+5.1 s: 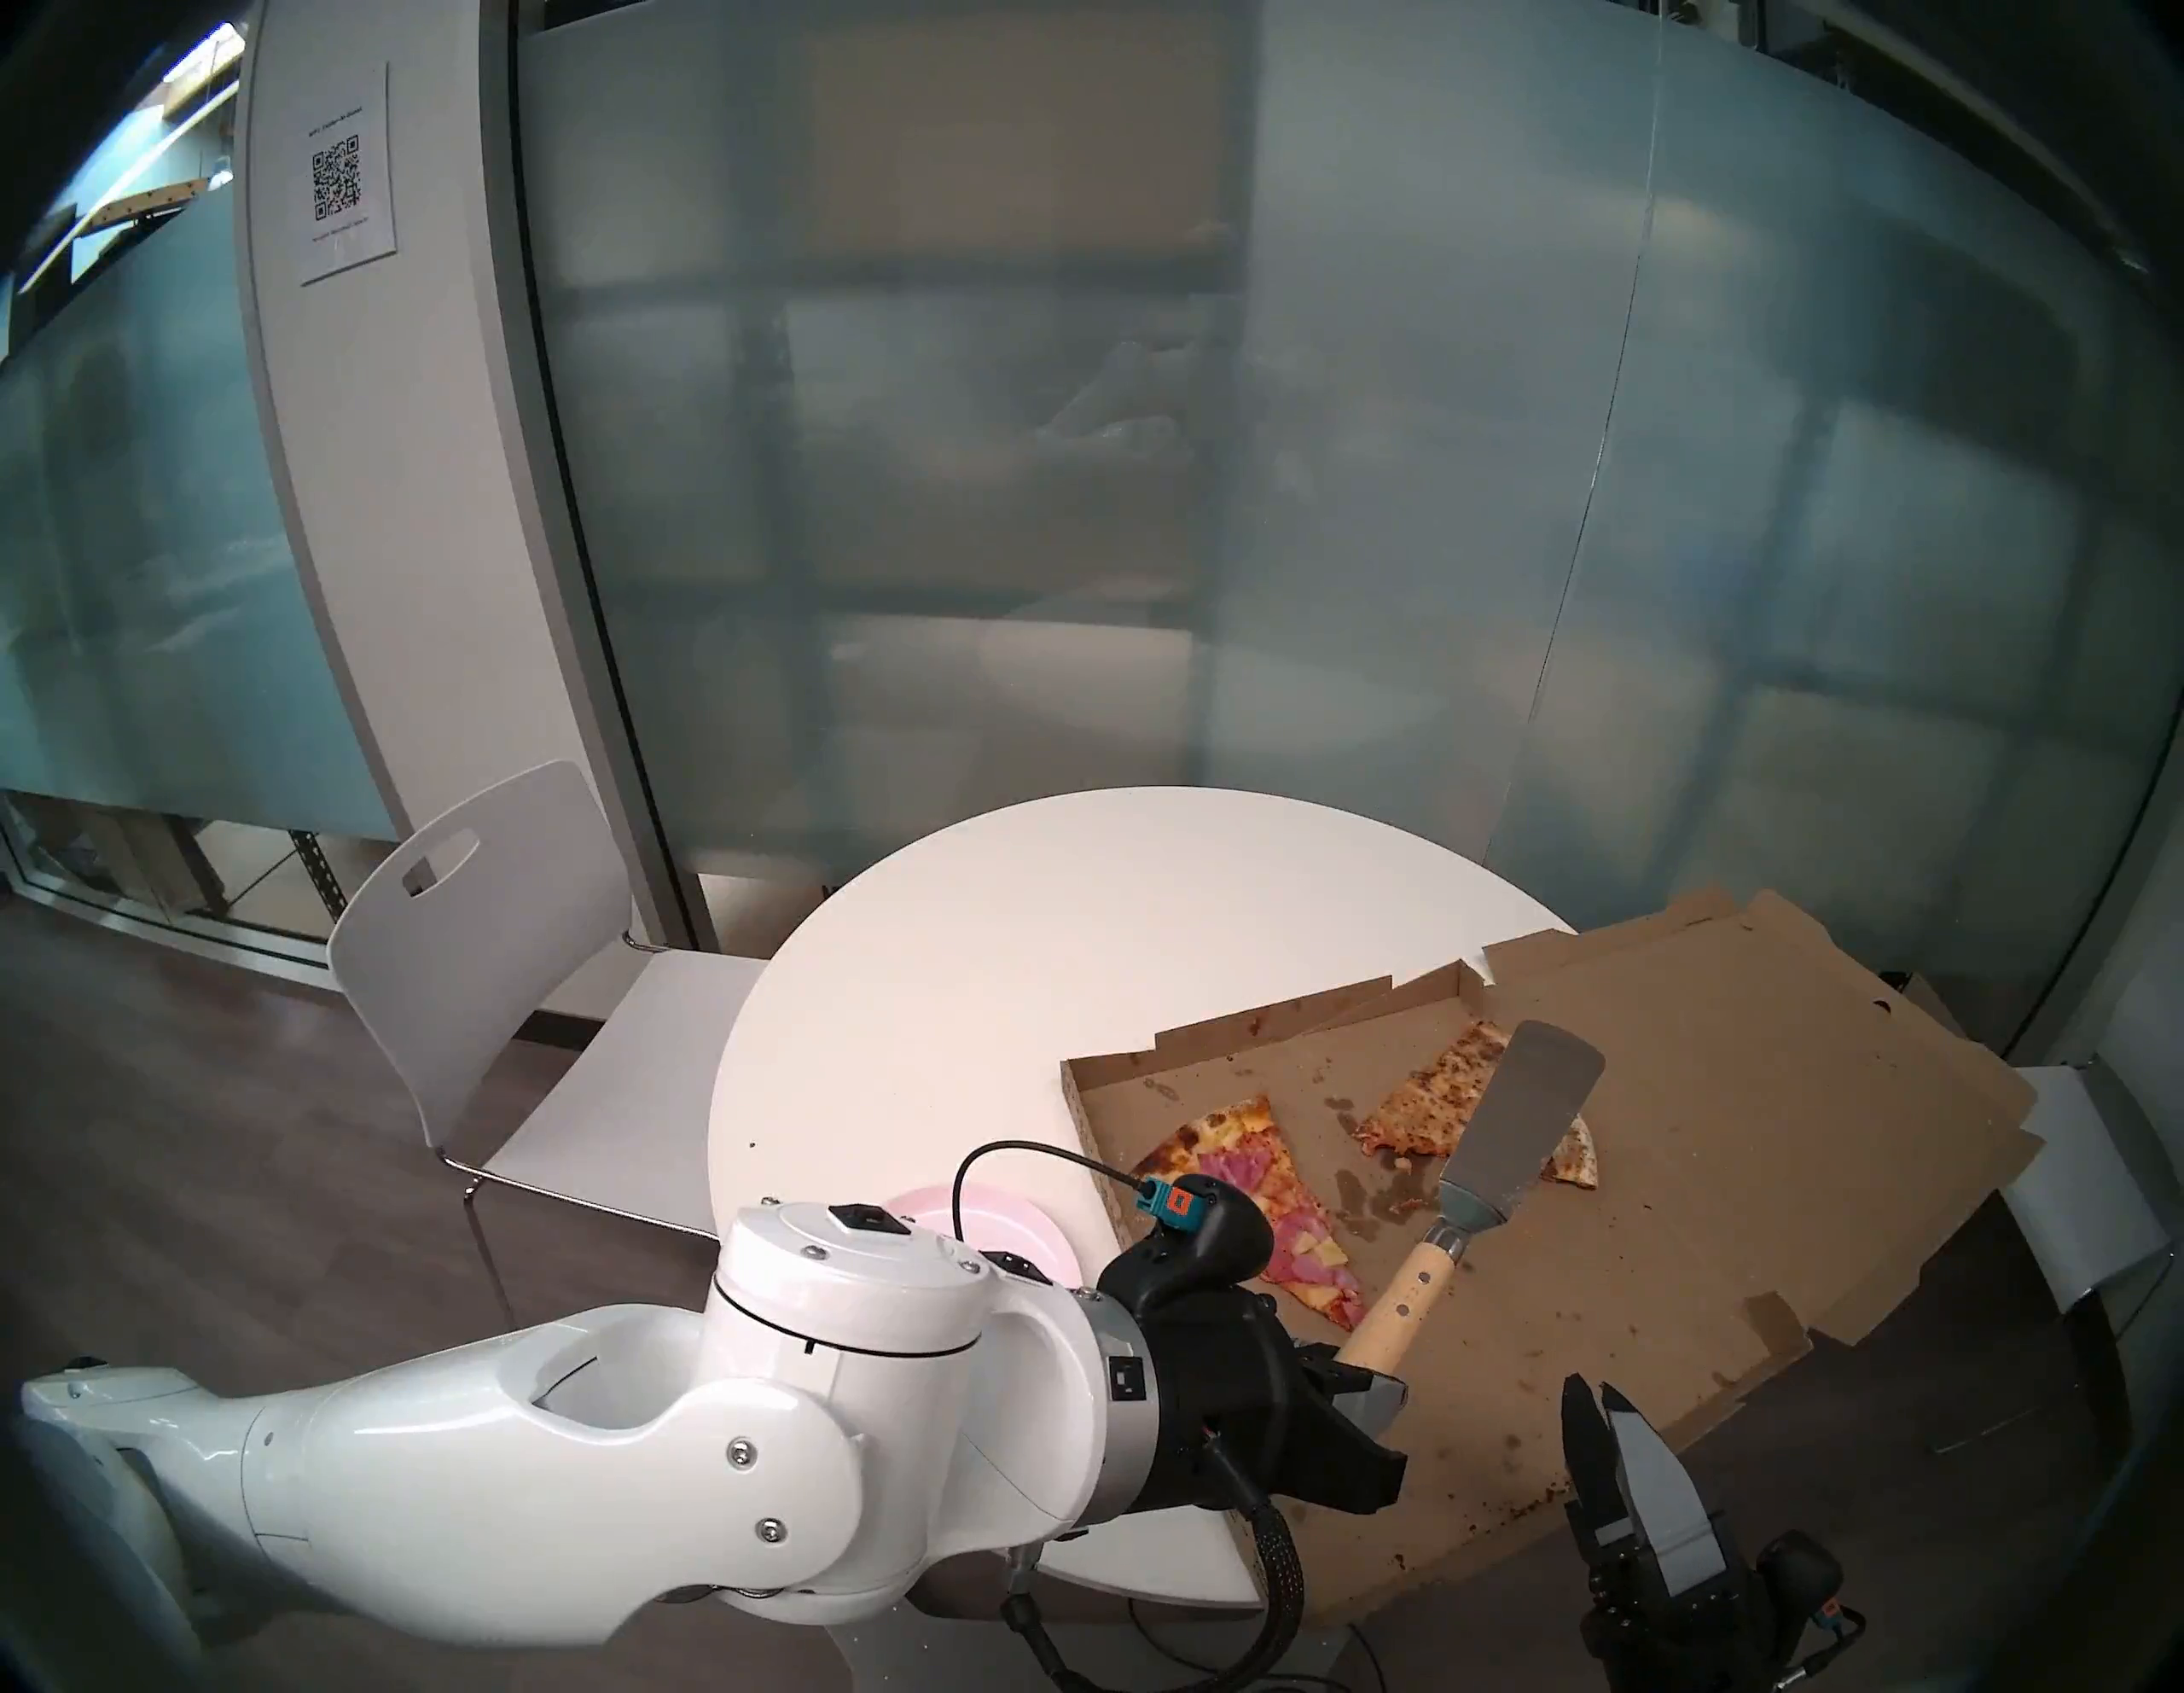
metal spatula with wooden handle: (1447, 1246) (1455, 1258) (1462, 1271) (1458, 1264) (1450, 1254) (1465, 1249) (1508, 1247) (1541, 1241) (1560, 1236) (1583, 1246) (1570, 1255)
robot's left gripper: (1360, 1365)/(1396, 1381) (1368, 1373)/(1403, 1391) (1369, 1389)/(1404, 1408) (1366, 1388)/(1401, 1406) (1357, 1384)/(1390, 1401) (1363, 1383)/(1396, 1400) (1303, 1362)/(1441, 1412) (1260, 1375)/(1393, 1400) (1239, 1354)/(1366, 1363) (1165, 1315)/(1284, 1327) (1166, 1337)/(1285, 1357)
robot's right gripper: (1559, 1388)/(1603, 1396) (1483, 1341)/(1537, 1350) (1414, 1302)/(1455, 1304) (1385, 1287)/(1419, 1289) (1385, 1275)/(1398, 1276) (1398, 1273)/(1406, 1274) (1432, 1284)/(1438, 1284) (1476, 1272)/(1483, 1273) (1469, 1252)/(1477, 1253) (1520, 1262)/(1527, 1262) (1470, 1277)/(1476, 1277)

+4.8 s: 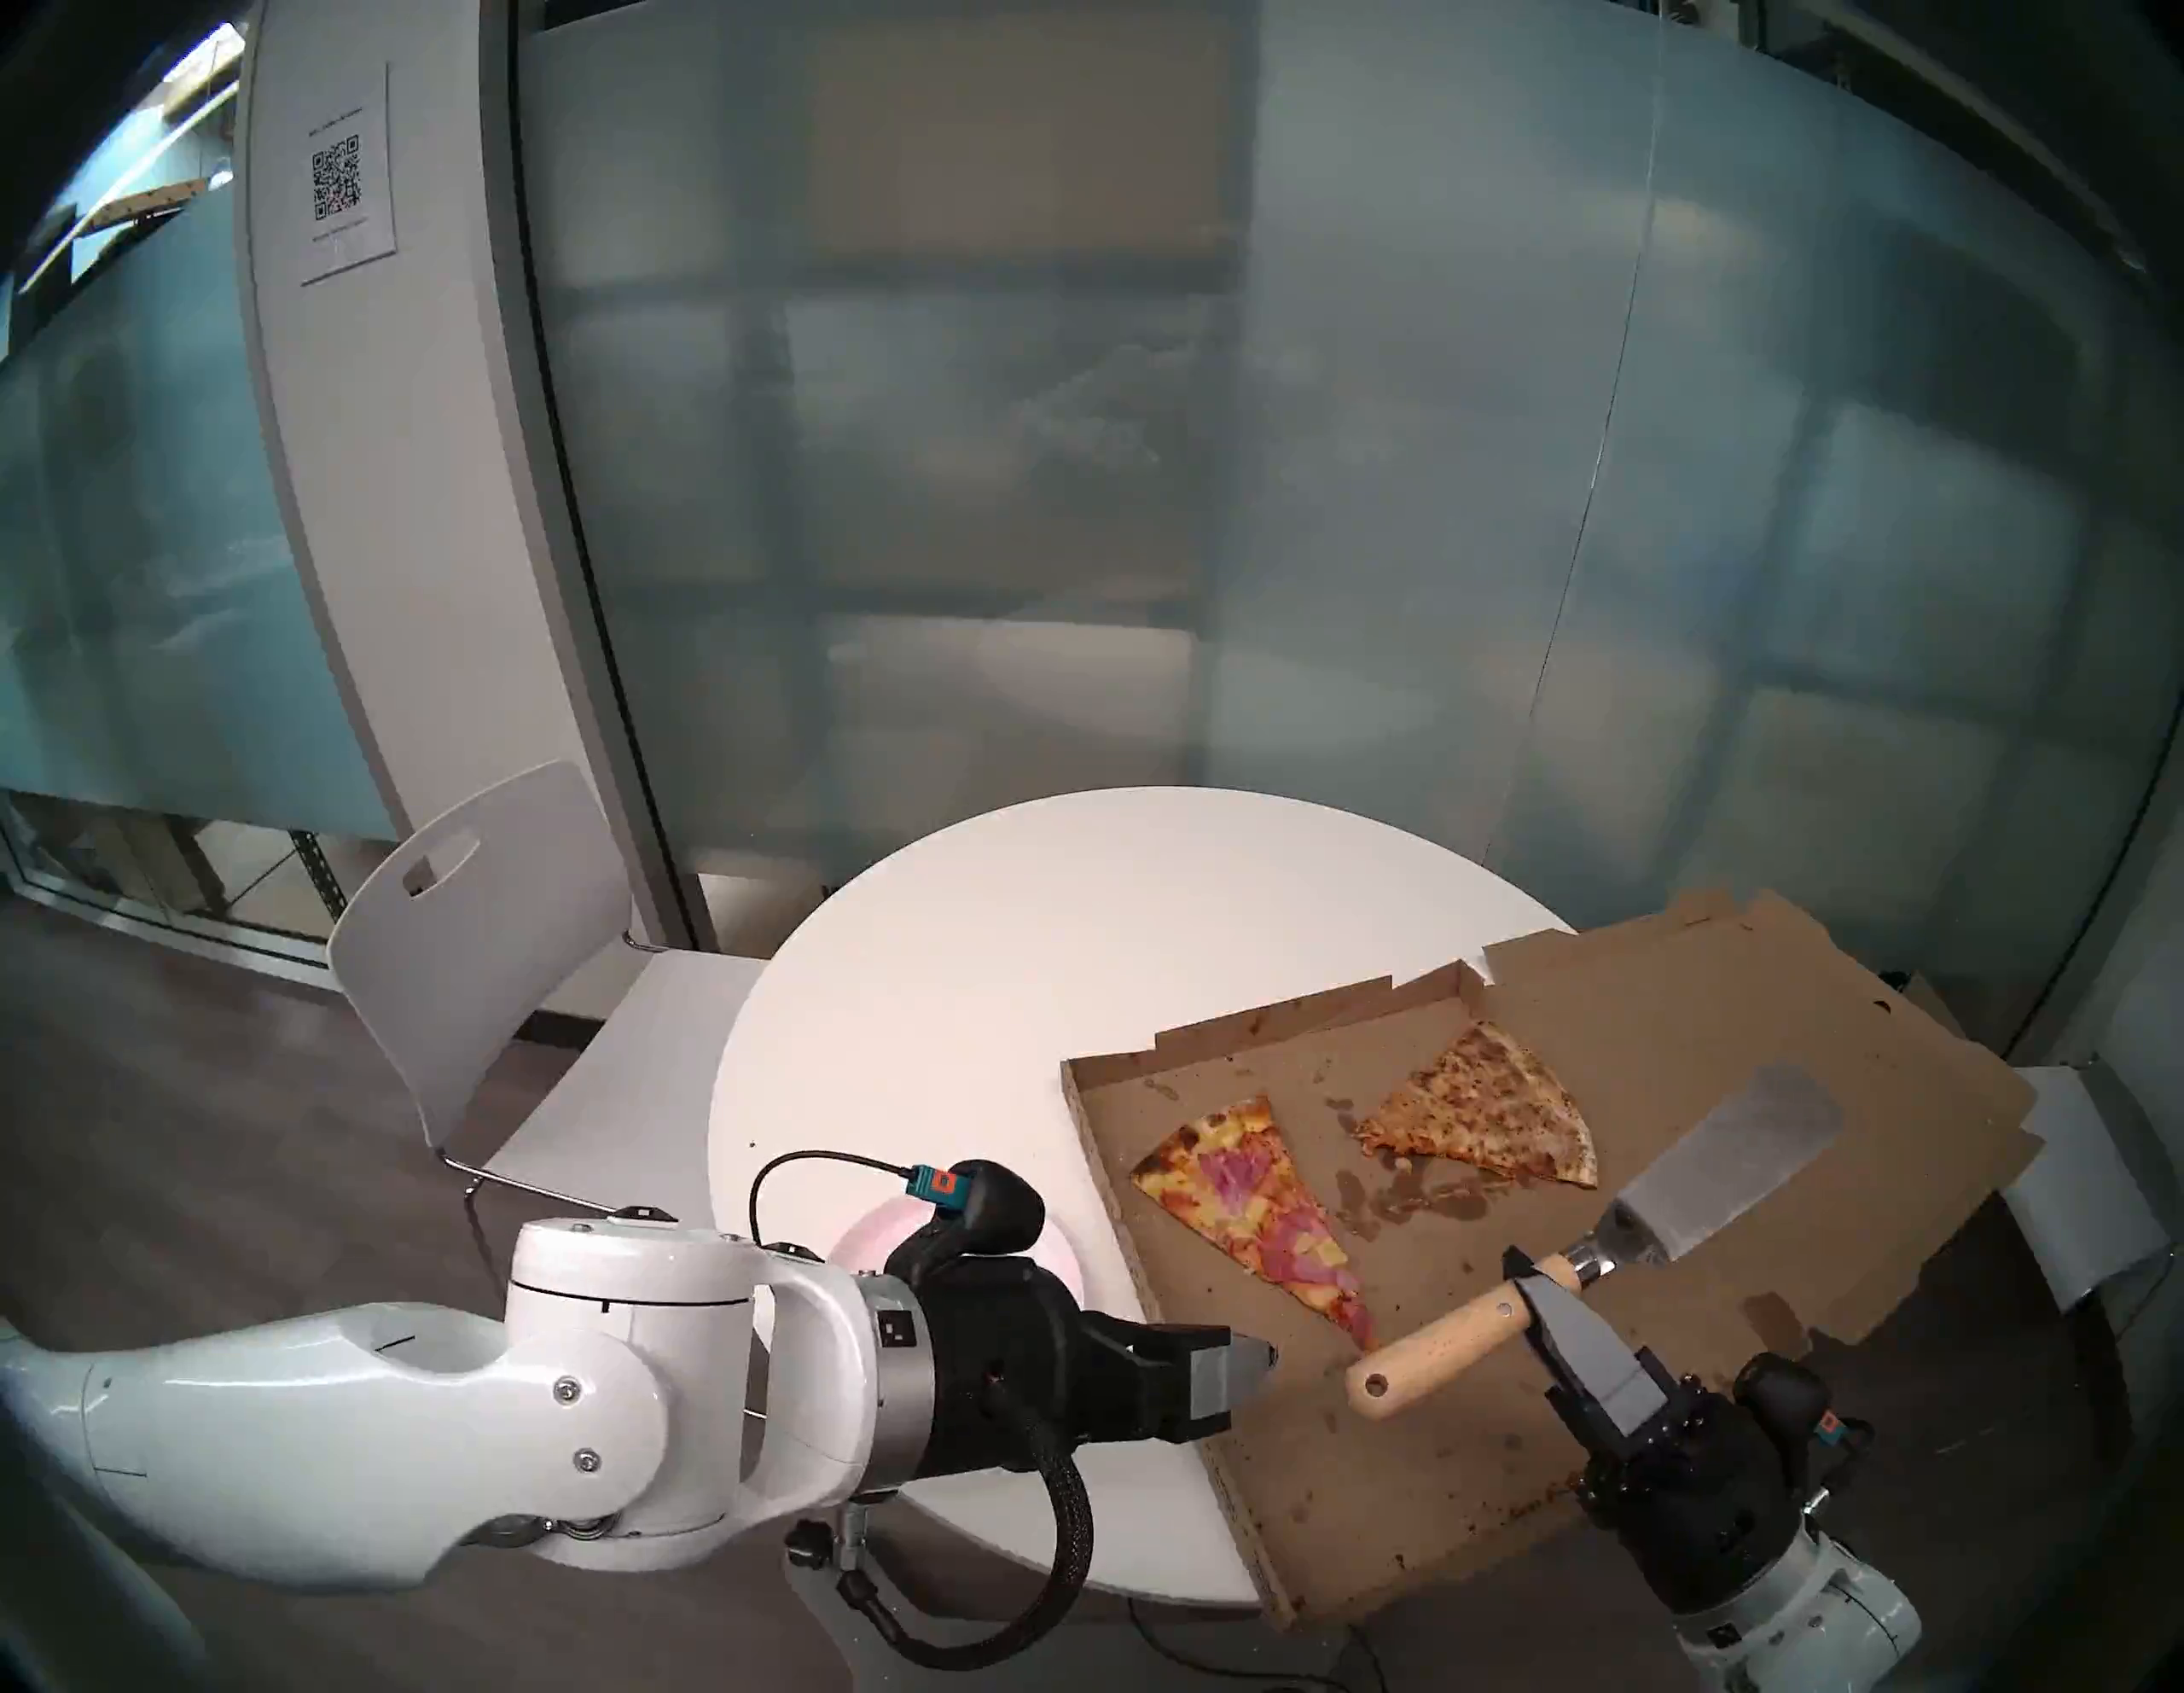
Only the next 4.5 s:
metal spatula with wooden handle: (1597, 1253) (1529, 1260) (1498, 1239) (1497, 1240) (1495, 1242) (1503, 1248) (1514, 1256) (1525, 1264) (1553, 1303) (1526, 1371)
robot's left gripper: (1145, 1326)/(1262, 1343) (1186, 1326)/(1309, 1348) (1209, 1339)/(1336, 1365) (1244, 1356)/(1374, 1389) (1250, 1355)/(1376, 1385) (1170, 1314)/(1288, 1328) (1136, 1325)/(1250, 1335) (1078, 1319)/(1187, 1322) (1029, 1243)/(1136, 1244) (978, 1190)/(1085, 1179)
robot's right gripper: (1505, 1267)/(1511, 1267) (1433, 1287)/(1439, 1287) (1420, 1275)/(1425, 1275) (1404, 1254)/(1408, 1254) (1400, 1274)/(1401, 1273) (1502, 1291)/(1506, 1287) (1489, 1297)/(1495, 1290) (1498, 1276)/(1505, 1269) (1529, 1352)/(1535, 1346) (1502, 1436)/(1505, 1430)

